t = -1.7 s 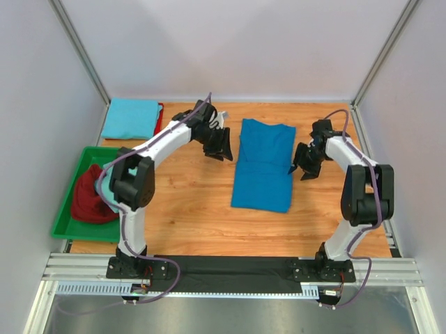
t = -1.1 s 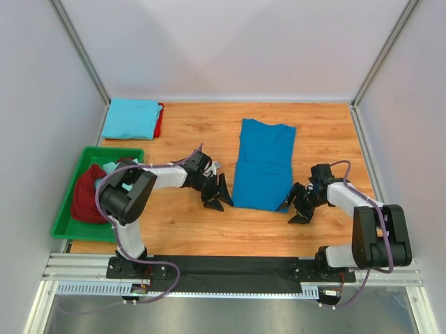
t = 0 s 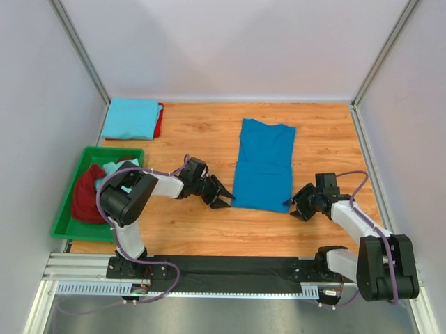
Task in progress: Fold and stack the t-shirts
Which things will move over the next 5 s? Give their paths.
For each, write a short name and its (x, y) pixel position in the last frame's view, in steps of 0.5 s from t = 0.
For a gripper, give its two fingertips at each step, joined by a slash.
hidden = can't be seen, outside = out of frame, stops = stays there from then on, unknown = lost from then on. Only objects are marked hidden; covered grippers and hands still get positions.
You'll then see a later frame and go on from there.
blue t-shirt: (264, 166) (264, 166) (264, 166) (261, 172) (255, 190) (257, 177) (258, 170) (258, 168) (258, 168) (259, 165) (262, 157)
robot's left gripper: (229, 206)/(234, 199) (229, 207)/(234, 201) (233, 202)/(234, 201) (229, 206)/(229, 206) (218, 222)/(218, 222) (227, 182)/(227, 182) (232, 147)/(232, 147) (233, 144)/(237, 142) (228, 133)/(231, 133) (250, 149)/(252, 149) (245, 142)/(250, 140)
robot's right gripper: (284, 204)/(290, 212) (282, 203)/(287, 211) (281, 206)/(284, 210) (281, 214)/(281, 214) (279, 235)/(279, 235) (284, 197)/(284, 197) (283, 160)/(283, 160) (285, 151)/(291, 157) (289, 153)/(292, 155) (273, 152)/(273, 152) (284, 137)/(285, 143)

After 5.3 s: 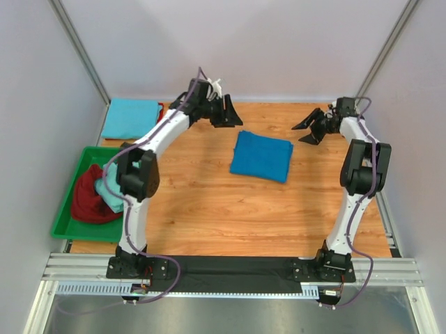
blue t-shirt: (262, 157) (262, 157) (262, 157) (261, 158) (258, 160) (255, 161) (244, 163) (212, 149) (178, 131) (150, 116) (150, 116)
robot's left gripper: (235, 126)/(242, 123) (205, 162)/(214, 160) (178, 172)/(184, 167) (179, 171)/(191, 159) (218, 169)/(226, 154) (230, 170)/(238, 154) (234, 161)/(234, 160) (198, 133)/(198, 133) (163, 117)/(163, 117) (146, 95)/(146, 95) (143, 94)/(143, 94)
robot's right gripper: (292, 129)/(298, 139) (249, 172)/(264, 161) (248, 180)/(254, 167) (244, 168)/(244, 168) (247, 169)/(248, 169) (247, 172)/(248, 172) (244, 174)/(250, 167) (254, 179)/(265, 172) (256, 186)/(266, 179) stops

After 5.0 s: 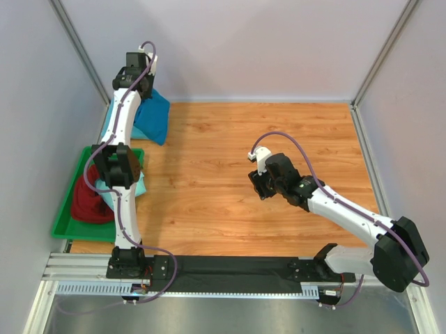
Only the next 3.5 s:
blue t-shirt: (150, 116) (147, 114) (143, 113) (141, 114) (140, 115) (136, 116) (133, 117) (132, 117)
robot's left gripper: (143, 94)/(143, 94) (140, 93)/(140, 93) (134, 92)/(134, 92) (132, 90)/(132, 90) (124, 92)/(124, 92) (104, 99)/(124, 98) (184, 143)/(202, 141) (202, 199)/(204, 198)
robot's right gripper: (255, 189)/(264, 183) (255, 189)/(264, 183) (255, 191)/(264, 184) (254, 194)/(263, 188) (252, 194)/(260, 188) (247, 190)/(256, 186) (251, 193)/(269, 198) (264, 197)/(272, 209)

